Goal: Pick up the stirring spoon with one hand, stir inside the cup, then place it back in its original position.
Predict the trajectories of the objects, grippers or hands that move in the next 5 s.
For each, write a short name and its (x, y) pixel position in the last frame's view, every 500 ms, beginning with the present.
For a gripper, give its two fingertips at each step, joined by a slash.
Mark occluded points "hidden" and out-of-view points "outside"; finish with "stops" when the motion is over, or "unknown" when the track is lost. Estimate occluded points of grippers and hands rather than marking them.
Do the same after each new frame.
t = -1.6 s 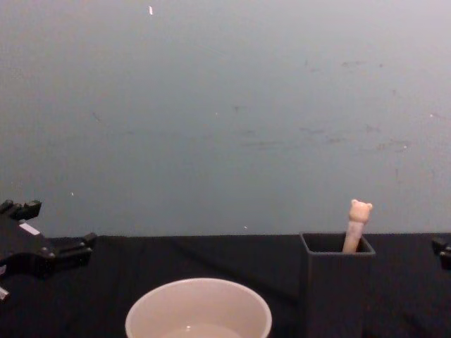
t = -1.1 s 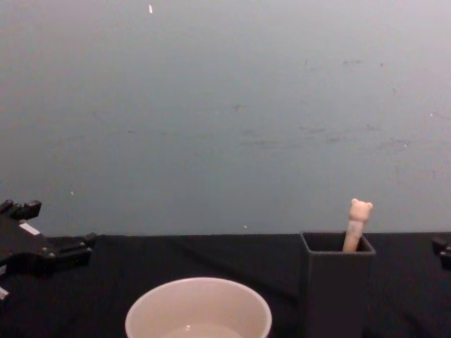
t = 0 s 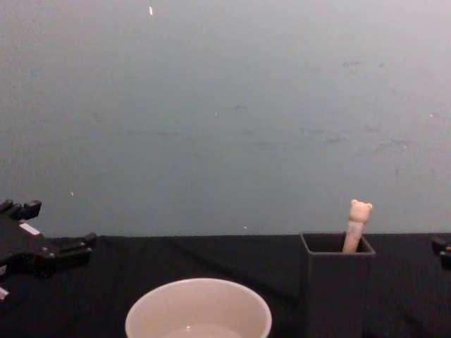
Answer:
spoon with bear-shaped handle: (345, 271) (345, 271) (345, 271) (345, 271) (345, 271) (345, 271) (345, 271) (345, 271) (342, 263) (347, 214) (345, 166)
robot's right gripper: (441, 245)/outside (431, 239)/outside (405, 220)/(444, 202) (363, 221)/(395, 203) (336, 224)/(366, 205) (332, 225)/(362, 207) (336, 221)/(357, 208) (345, 217)/(353, 213) (343, 209)/(350, 205) (349, 154)/(357, 148) (358, 98)/(367, 93)

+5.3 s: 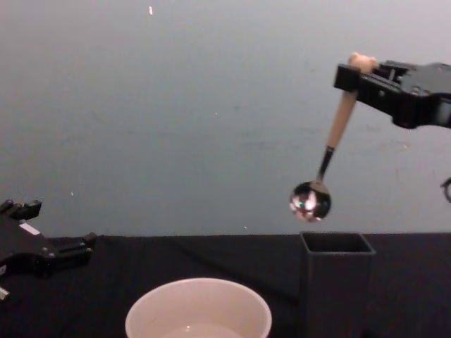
spoon with bear-shaped handle: (335, 139) (266, 168) (232, 217) (208, 258) (206, 277) (222, 281) (222, 291) (200, 292) (213, 273) (231, 277) (209, 297)
robot's right gripper: (339, 74)/(348, 69) (266, 106)/(275, 100) (219, 163)/(229, 155) (195, 206)/(204, 196) (191, 226)/(200, 216) (216, 226)/(225, 216) (216, 239)/(225, 229) (184, 238)/(194, 228) (203, 217)/(213, 208) (230, 221)/(239, 212) (204, 239)/(214, 228)

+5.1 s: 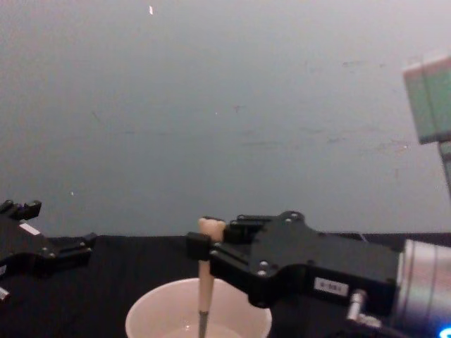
spoon with bear-shaped handle: (205, 301) (199, 271) (226, 264) (237, 277) (203, 286) (194, 273) (213, 267) (215, 285) (217, 303) (181, 300) (205, 269)
robot's right gripper: (195, 241)/(205, 230) (188, 217)/(198, 208) (217, 211)/(227, 202) (228, 221)/(238, 212) (185, 241)/(195, 230) (180, 215)/(191, 206) (208, 208)/(217, 200) (228, 214)/(237, 206) (209, 241)/(219, 231) (170, 242)/(180, 232) (196, 215)/(206, 207)

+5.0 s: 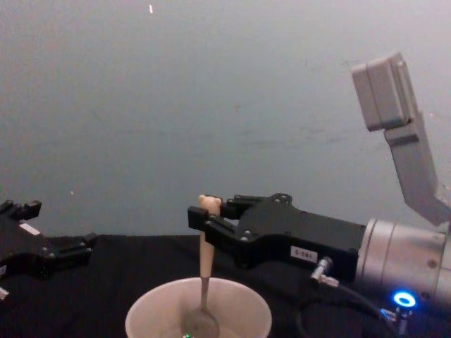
spoon with bear-shaped handle: (205, 269) (223, 251) (257, 185) (311, 138) (339, 149) (348, 173) (339, 212) (335, 252) (335, 263) (335, 268) (332, 267)
robot's right gripper: (196, 215)/(206, 207) (213, 201)/(223, 193) (252, 120)/(262, 113) (321, 65)/(330, 59) (352, 77)/(361, 70) (349, 107)/(358, 100) (335, 160)/(343, 153) (327, 197)/(336, 191) (325, 211)/(334, 204) (319, 213)/(336, 200) (310, 219)/(345, 194)

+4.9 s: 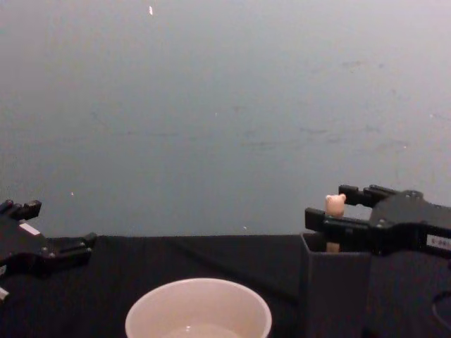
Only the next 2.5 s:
robot's right gripper: (312, 218)/(343, 195) (312, 204)/(351, 177) (368, 113)/(418, 97) (381, 212)/(432, 196) (376, 229)/(426, 213) (377, 228)/(427, 212)

